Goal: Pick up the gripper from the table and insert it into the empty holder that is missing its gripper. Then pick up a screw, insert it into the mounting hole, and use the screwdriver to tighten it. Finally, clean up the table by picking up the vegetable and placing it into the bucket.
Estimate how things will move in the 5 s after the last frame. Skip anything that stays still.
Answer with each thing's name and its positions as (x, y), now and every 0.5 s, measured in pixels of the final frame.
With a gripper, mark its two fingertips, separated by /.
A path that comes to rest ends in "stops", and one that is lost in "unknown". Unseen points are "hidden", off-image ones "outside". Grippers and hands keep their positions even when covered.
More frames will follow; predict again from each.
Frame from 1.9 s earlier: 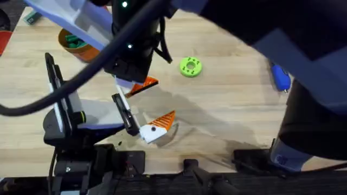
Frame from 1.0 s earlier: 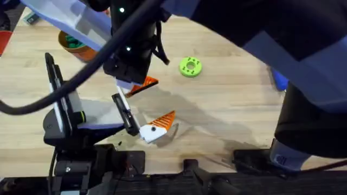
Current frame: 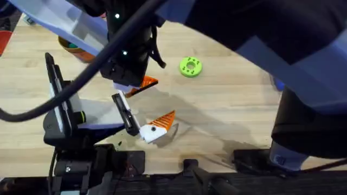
robot's left gripper: (159, 83)/(175, 111) (160, 84)/(175, 111) (159, 83)/(175, 111) (160, 84)/(175, 111) (160, 84)/(175, 111) (160, 84)/(175, 111) (160, 84)/(175, 111) (160, 84)/(175, 111) (160, 84)/(175, 111) (160, 84)/(175, 111) (167, 97)/(167, 97)
robot's right gripper: (128, 82)/(128, 82) (127, 88)/(130, 78) (128, 90)/(140, 61) (158, 43)/(183, 25) (185, 33)/(211, 21) (186, 42)/(211, 31) (191, 49)/(215, 39) (200, 50)/(224, 42) (225, 56)/(251, 54) (245, 50)/(272, 55) (247, 46)/(273, 51)

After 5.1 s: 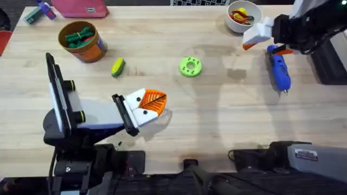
blue electric screwdriver: (279, 68) (279, 68) (279, 68) (279, 64) (283, 42) (286, 20) (254, 9) (198, 5) (149, 23) (118, 39) (106, 44)
robot's right gripper: (247, 46)/(273, 51) (284, 47)/(319, 52) (281, 57)/(312, 57) (267, 62)/(291, 60) (277, 60)/(277, 60) (302, 10)/(302, 10) outside outside outside (87, 14)/(87, 14) (81, 45)/(81, 45)

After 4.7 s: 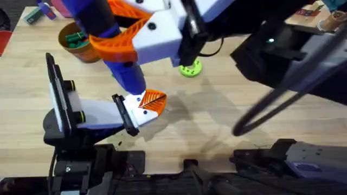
blue electric screwdriver: (110, 41) (103, 46) (98, 51) (98, 52) (99, 54) (100, 55) (100, 55) (100, 51) (117, 35) (172, 34) (205, 48)
robot's right gripper: (86, 28)/(86, 28) (82, 46)/(82, 46) (85, 54)/(85, 54) (85, 56)/(85, 56) (87, 57)/(87, 57) (87, 58)/(87, 58) (87, 58)/(87, 58) (84, 56)/(84, 56) (91, 29)/(91, 29) outside (228, 26)/(228, 26)

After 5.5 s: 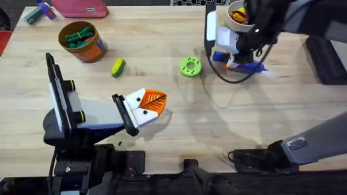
yellow and green toy corn: (118, 67) (118, 67) (118, 67) (118, 67) (118, 67) (118, 67) (118, 67) (118, 67) (107, 57) (77, 31) (71, 25)
robot's left gripper: (167, 97)/(167, 97) (167, 96)/(168, 97) (159, 83)/(175, 110) (135, 72)/(158, 85) (100, 61)/(130, 62) (87, 61)/(116, 59) (104, 63)/(127, 66) (119, 66)/(129, 68) (123, 59)/(123, 59) (86, 11)/(86, 11) (76, 22)/(76, 22)
robot's right gripper: (227, 60)/(227, 60) (229, 64)/(232, 42) (237, 1)/outside outside (248, 35)/(277, 40) (245, 55)/(273, 60) (245, 59)/(273, 63) (245, 59)/(273, 63) stops

